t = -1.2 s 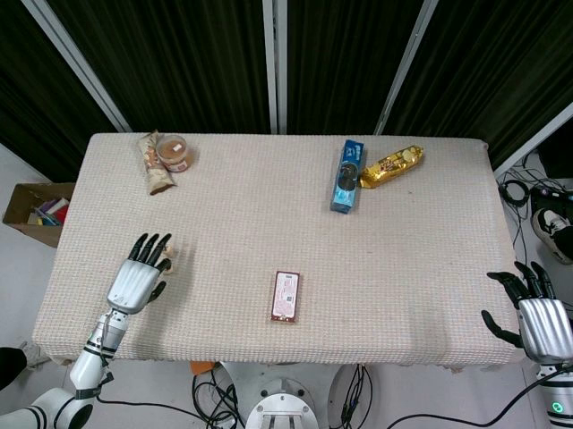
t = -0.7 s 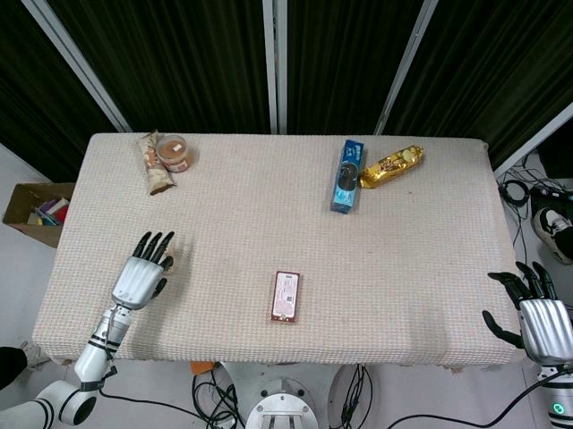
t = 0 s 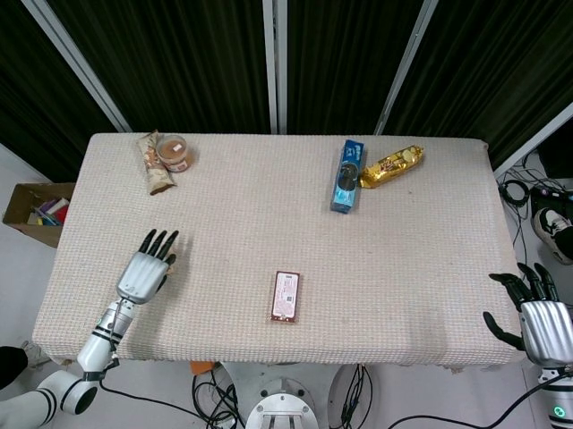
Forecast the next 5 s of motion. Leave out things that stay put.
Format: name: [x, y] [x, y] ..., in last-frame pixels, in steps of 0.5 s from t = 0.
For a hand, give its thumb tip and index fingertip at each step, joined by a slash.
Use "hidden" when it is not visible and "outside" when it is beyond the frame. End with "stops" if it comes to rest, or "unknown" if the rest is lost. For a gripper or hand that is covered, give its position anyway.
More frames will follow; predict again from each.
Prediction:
small round wooden chess piece: [167, 268] [167, 268] [166, 266] [166, 257] [166, 246] stops
left robot hand: [166, 276]/[172, 262] [166, 275]/[172, 262] [166, 273]/[172, 260] [165, 265]/[170, 251] [165, 254]/[170, 240] [165, 254]/[169, 240] [163, 254]/[168, 240] [162, 254]/[167, 240] [163, 254]/[168, 239] [156, 255]/[162, 236] [150, 257]/[156, 234]

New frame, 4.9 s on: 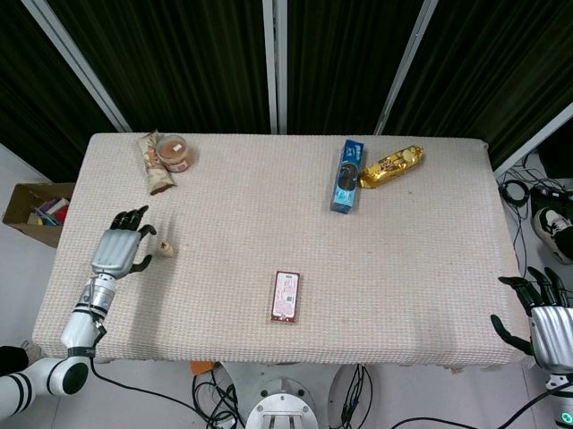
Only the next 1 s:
left robot hand: [149, 256]/[155, 233] [156, 260]/[162, 237] [159, 262]/[165, 240]

